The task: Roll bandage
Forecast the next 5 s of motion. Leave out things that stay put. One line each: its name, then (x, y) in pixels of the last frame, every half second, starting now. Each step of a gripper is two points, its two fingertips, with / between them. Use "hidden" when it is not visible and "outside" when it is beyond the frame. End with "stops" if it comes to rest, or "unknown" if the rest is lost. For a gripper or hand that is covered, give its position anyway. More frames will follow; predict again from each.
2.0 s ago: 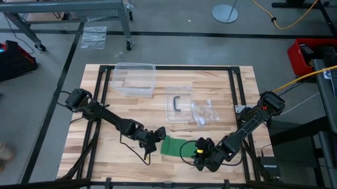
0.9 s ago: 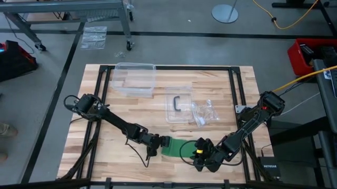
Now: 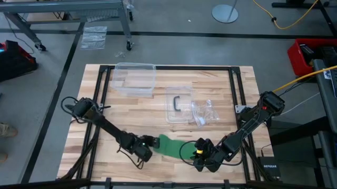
green bandage: (177, 147) (177, 148) (177, 148) (178, 150) (182, 153) (187, 156) (188, 156) (190, 155) stops
robot's left gripper: (154, 138)/(154, 138) (149, 139)/(149, 139) (150, 145)/(150, 145) (150, 145)/(150, 145) (155, 149)/(155, 149) (160, 149)/(159, 149) (164, 150)/(164, 150) (169, 153)/(169, 153) (174, 150)/(174, 150) (166, 143)/(166, 143) (167, 146)/(167, 147)
robot's right gripper: (190, 158)/(193, 153) (190, 155)/(193, 151) (191, 155)/(194, 152) (198, 160)/(202, 157) (205, 163)/(209, 160) (212, 167)/(216, 163) (211, 167)/(215, 163) (211, 167)/(215, 163) (213, 167)/(218, 164) stops

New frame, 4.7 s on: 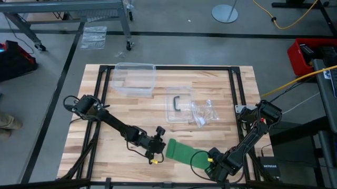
green bandage: (190, 155) (192, 156) (193, 156) (194, 156) (196, 157) stops
robot's left gripper: (166, 144)/(166, 144) (171, 148)/(171, 148) (176, 148)/(176, 148) (171, 147)/(171, 147) (178, 152)/(178, 152) (184, 152)/(184, 153) (187, 152)/(187, 153) (190, 150)/(190, 151) (190, 149)/(190, 151) (193, 145)/(190, 150) (187, 151)/(182, 154)
robot's right gripper: (215, 168)/(219, 164) (214, 168)/(218, 165) (214, 168)/(219, 165) (214, 168)/(219, 165) (212, 167)/(217, 163) (213, 162)/(218, 159) stops

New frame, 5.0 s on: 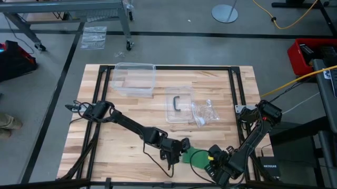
green bandage: (198, 157) (198, 157) (199, 157) (194, 153) (186, 146) (176, 141) (165, 141) (161, 141) stops
robot's left gripper: (187, 151)/(182, 154) (191, 150)/(185, 151) (191, 152)/(186, 151) (189, 151)/(185, 150) (176, 143)/(174, 143) (159, 144)/(156, 145) (149, 147)/(146, 148) (145, 150)/(143, 151) (148, 148)/(146, 149) (153, 146)/(151, 149) (147, 151)/(145, 155)
robot's right gripper: (213, 162)/(218, 158) (213, 163)/(217, 159) (213, 164)/(217, 160) (212, 164)/(217, 160) (211, 163)/(215, 159) (199, 150)/(203, 146) (179, 137)/(182, 132) (172, 140)/(174, 134) (176, 135)/(178, 130) stops

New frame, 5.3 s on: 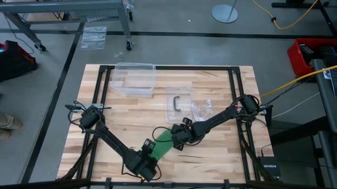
green bandage: (162, 144) (162, 145) (162, 145) (162, 145) (163, 145) (163, 145) (165, 144) (167, 142) (169, 140) (170, 139) (172, 137)
robot's left gripper: (148, 150)/(145, 156) (133, 146)/(131, 152) (123, 141)/(123, 144) (137, 123)/(137, 126) (133, 144)/(133, 147) (142, 155)/(142, 157) (151, 158)/(151, 158) (156, 151)/(156, 151) (158, 153)/(158, 153) (160, 147)/(160, 147) (164, 142)/(164, 142)
robot's right gripper: (177, 136)/(179, 131) (179, 136)/(181, 131) (179, 137)/(181, 132) (180, 138)/(182, 133) (182, 139)/(184, 134) (181, 143)/(184, 138) (182, 139)/(185, 134) (183, 138)/(186, 133) (187, 134)/(190, 130) stops

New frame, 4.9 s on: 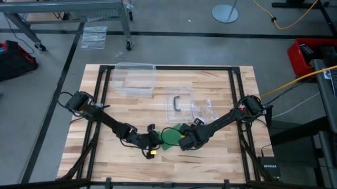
robot's left gripper: (164, 143)/(164, 143) (165, 141)/(165, 141) (157, 144)/(157, 144) (161, 136)/(161, 136) (164, 136)/(164, 136) (156, 146)/(156, 146) (154, 144)/(154, 144) (156, 140)/(156, 140) (153, 139)/(153, 139) (153, 140)/(153, 140) (155, 142)/(155, 142)
robot's right gripper: (187, 134)/(190, 129) (190, 131)/(193, 126) (189, 131)/(193, 127) (188, 131)/(191, 127) (183, 131)/(186, 127) (179, 133)/(182, 129) (170, 140)/(173, 136) (163, 146)/(166, 141) (165, 145)/(168, 140) (175, 140)/(178, 135) (183, 140)/(187, 136)

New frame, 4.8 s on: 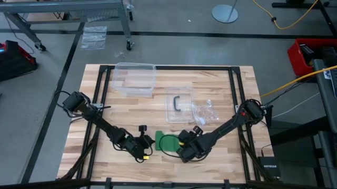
green bandage: (171, 142) (171, 142) (171, 141) (173, 141) (173, 141) (175, 140) stops
robot's left gripper: (155, 142)/(155, 142) (155, 142)/(155, 142) (156, 143)/(156, 143) (158, 144)/(158, 144) (160, 141)/(160, 141) (162, 139)/(162, 139) (165, 136)/(165, 136) (162, 140)/(162, 140) (167, 139)/(167, 139) (171, 137)/(171, 137) (174, 137)/(174, 137)
robot's right gripper: (182, 140)/(186, 136) (185, 141)/(188, 137) (188, 140)/(192, 136) (189, 141)/(192, 136) (192, 140)/(196, 136) (194, 139)/(198, 135) stops

